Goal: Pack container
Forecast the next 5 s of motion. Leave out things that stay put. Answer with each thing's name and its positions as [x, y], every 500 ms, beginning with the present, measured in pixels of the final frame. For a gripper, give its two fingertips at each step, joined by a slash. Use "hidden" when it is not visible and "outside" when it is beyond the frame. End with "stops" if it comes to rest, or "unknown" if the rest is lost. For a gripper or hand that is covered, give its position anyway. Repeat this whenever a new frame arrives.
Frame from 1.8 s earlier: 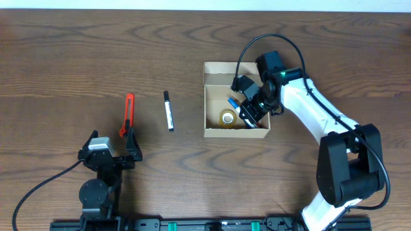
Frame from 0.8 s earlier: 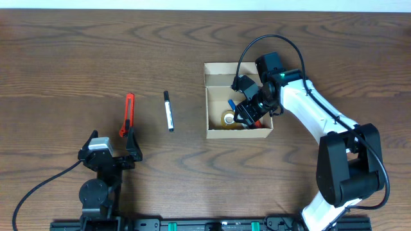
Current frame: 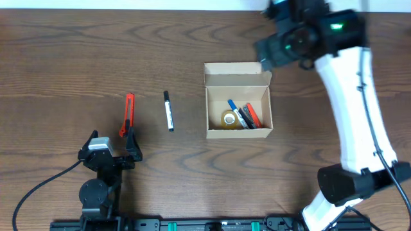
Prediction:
robot's left gripper: [97, 132]/[131, 129] [97, 132]/[131, 129] [97, 132]/[131, 129] [107, 134]/[140, 135] [54, 172]/[113, 184] [78, 152]/[127, 165] [79, 107]/[121, 114] [85, 122]/[122, 120] [92, 121]/[124, 113] [104, 124]/[134, 116] [108, 120]/[136, 113]
robot's right gripper: [268, 54]/[305, 44] [365, 54]/outside outside stops

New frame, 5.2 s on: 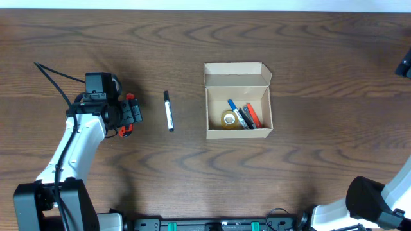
robot's left gripper: [108, 120]/[136, 113] [113, 121]/[140, 116] [114, 122]/[142, 119] [115, 127]/[143, 124] [128, 123]/[129, 123] [126, 120]/[131, 120] [116, 123]/[143, 120] [115, 114]/[142, 111] [108, 109]/[136, 106] stops

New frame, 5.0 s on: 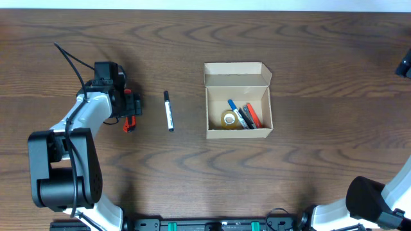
red utility knife: [128, 112] [128, 112] [127, 112] [125, 112] [125, 111] [131, 99] [158, 87] [218, 89] [231, 102] [236, 102] [236, 106]
robot's left gripper: [109, 110]/[137, 108] [109, 113]/[137, 110] [110, 114]/[138, 112] [120, 114]/[129, 113] [123, 112]/[125, 112] [124, 102]/[126, 101] [163, 89]/[165, 90] [221, 92]/[223, 93] [235, 108]/[237, 109] [231, 107]/[233, 108] [238, 107]/[239, 109]

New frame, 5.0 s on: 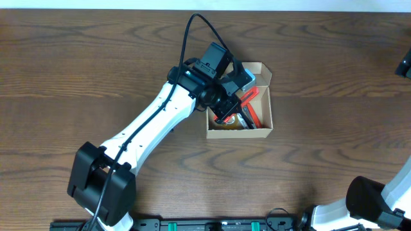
red utility knife: [236, 106] [237, 112] [236, 117] [235, 121] [234, 124] stops
robot's left gripper: [237, 107]/[238, 108] [238, 114]/[239, 116] [236, 119]/[237, 120] [232, 113]/[242, 124] [232, 84]/[243, 94] [154, 63]/[178, 73] [125, 69]/[157, 72] [143, 92]/[171, 93] [146, 115]/[172, 114] [155, 123]/[179, 121] [157, 124]/[181, 123]

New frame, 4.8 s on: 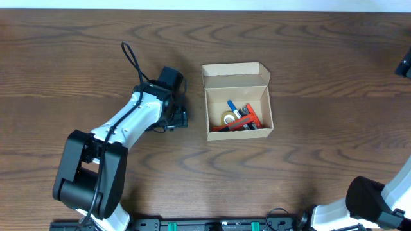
white marker with black cap: [169, 112] [169, 112] [169, 112] [169, 112] [171, 100] [173, 86] [180, 78] [204, 92] [229, 105] [239, 112] [238, 113]
robot's left gripper: [157, 125]/[181, 123] [158, 119]/[182, 118] [154, 113]/[177, 112] [155, 118]/[176, 117] [163, 117]/[166, 117] [163, 118]/[164, 118] [189, 71]/[190, 71] [247, 97]/[248, 98] [241, 113]/[241, 113] [235, 114]/[236, 115] [234, 117]/[235, 118]

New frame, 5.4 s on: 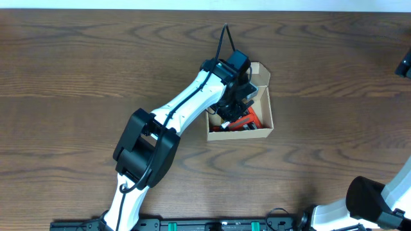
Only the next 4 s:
white marker with black cap: [238, 114] [233, 111] [228, 108] stops
robot's left gripper: [234, 119]/[234, 119] [229, 114]/[240, 124] [230, 72]/[247, 85] [148, 48]/[184, 64] [79, 75]/[123, 83] [60, 72]/[94, 68] [81, 68]/[113, 61] [93, 66]/[122, 59] [135, 71]/[155, 62]
robot's right gripper: outside outside outside outside outside [388, 40]/outside [380, 32]/[409, 60] [319, 50]/[349, 69] [290, 58]/[316, 72]

